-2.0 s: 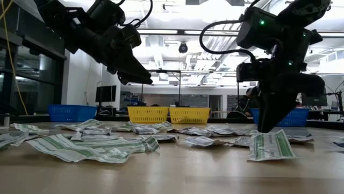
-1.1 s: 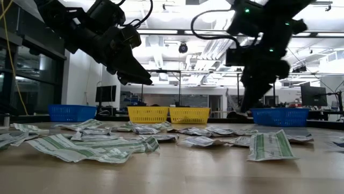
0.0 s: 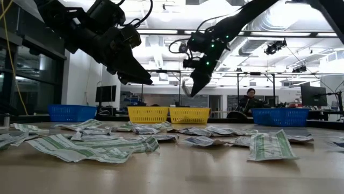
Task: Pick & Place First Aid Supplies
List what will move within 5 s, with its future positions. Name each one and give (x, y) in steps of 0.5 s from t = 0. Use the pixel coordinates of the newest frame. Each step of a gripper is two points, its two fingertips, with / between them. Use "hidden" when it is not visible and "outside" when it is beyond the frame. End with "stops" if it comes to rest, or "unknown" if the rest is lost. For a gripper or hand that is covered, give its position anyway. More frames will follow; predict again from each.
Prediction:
small bandage packet: (186, 89) (189, 104) (190, 116) hidden hidden hidden hidden hidden hidden hidden hidden
small bandage packet: (341, 140) (341, 140) (341, 140) (341, 140) (341, 140) (341, 140) (341, 140) (341, 140) (341, 140) (338, 139) (302, 118)
robot's right gripper: (192, 96)/(192, 96) (200, 106)/(200, 106) (199, 107)/(200, 106) (218, 98)/(218, 99) (248, 87)/(248, 89) (298, 102)/(292, 105) (334, 120)/(316, 121) outside/(335, 128) outside outside (315, 124)/(315, 124)

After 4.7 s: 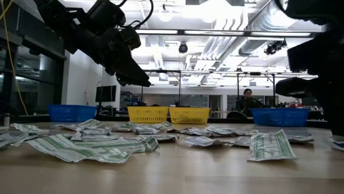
small bandage packet: (338, 138) (278, 105) (196, 72) (193, 85) (190, 98) (189, 103) hidden hidden hidden hidden hidden
robot's left gripper: (148, 84)/(146, 79) (148, 84)/(146, 79) (148, 84)/(146, 79) (148, 84)/(146, 79) (148, 84)/(146, 79) (148, 84)/(146, 79) (148, 85)/(146, 79) (148, 84)/(146, 79) (148, 83)/(146, 78) (152, 73)/(147, 66) (151, 73)/(147, 66)
robot's right gripper: outside (279, 106)/(279, 106) (200, 73)/(200, 73) (195, 84)/(195, 84) (193, 99)/(193, 99) (196, 103)/(197, 104) (194, 106)/(198, 107) (217, 87)/(220, 88) (255, 104)/(260, 109) (291, 119)/(298, 128) (307, 121)/(318, 134)

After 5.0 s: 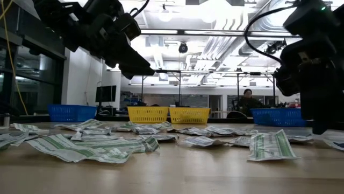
white packet with dark label: (296, 138) (296, 138) (296, 138) (292, 138) (285, 132) (276, 126) (274, 97) (279, 87) (279, 91) (281, 98) (285, 106)
robot's left gripper: (151, 73)/(147, 66) (151, 73)/(147, 67) (151, 73)/(146, 66) (149, 76)/(144, 69) (147, 78)/(143, 71) stops
robot's right gripper: (307, 121)/(318, 134) (310, 128)/(325, 144) (296, 136)/(311, 152) (298, 143)/(305, 150) (298, 145)/(298, 145) (291, 125)/(291, 125) (284, 84)/(284, 84) (288, 75)/(288, 75) (287, 80)/(287, 80) (284, 88)/(284, 88) (294, 99)/(295, 99)

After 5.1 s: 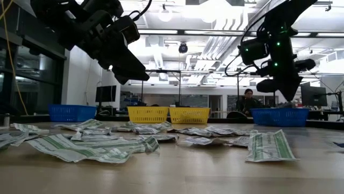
robot's right gripper: (291, 100)/(292, 100) (279, 90)/(287, 89) (277, 70)/(283, 74) (282, 65)/(281, 73) (317, 102)/(308, 111) (335, 128)/(319, 135) (334, 126)/(317, 134) (338, 128)/(320, 135) outside/(328, 149) outside/(338, 149) outside

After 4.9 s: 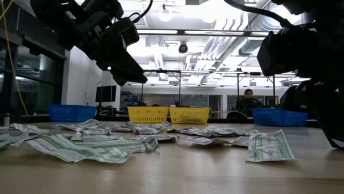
white packet with blue label: (342, 144) (343, 145) (339, 133) (319, 113) (248, 99) (208, 70) (192, 64) (190, 67) (181, 54) (174, 45) (173, 43)
robot's left gripper: (144, 80)/(139, 72) (144, 80)/(139, 72) (144, 80)/(139, 72) (144, 80)/(139, 72) (146, 78)/(142, 69) (155, 63)/(150, 55) (156, 65)/(152, 57) (156, 71)/(155, 67) (161, 60)/(163, 55) (164, 52)/(166, 45) (166, 46)/(166, 42)
robot's right gripper: outside outside outside (301, 95)/(301, 95) (241, 81)/(241, 81) (209, 55)/(209, 55) (193, 51)/(193, 51) (192, 56)/(192, 56) (182, 43)/(182, 43) (176, 32)/(176, 32) (175, 31)/(175, 31)

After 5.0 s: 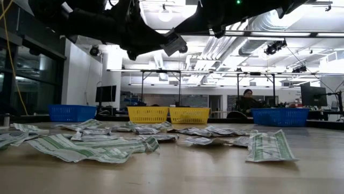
white packet with blue label: (173, 43) (149, 56) (126, 69) (102, 82) (87, 88) (77, 97) hidden hidden hidden hidden hidden
robot's left gripper: (166, 46)/(166, 42) (166, 45)/(166, 45) (132, 59)/(132, 59) (99, 79)/(99, 79) (83, 84)/(83, 84) (75, 92)/(75, 92) (79, 94)/(80, 95) (77, 95)/(85, 98) (94, 89)/(101, 91) (108, 81)/(112, 83) (109, 79)/(113, 81)
robot's right gripper: (175, 31)/(175, 31) (175, 28)/(175, 28) (195, 29)/(201, 31) (198, 32)/(203, 35) (198, 33)/(203, 36) (197, 33)/(203, 36) (197, 33)/(202, 36) (206, 49)/(210, 51) (244, 81)/(243, 83) (278, 85)/(268, 91) (287, 119)/(274, 121)

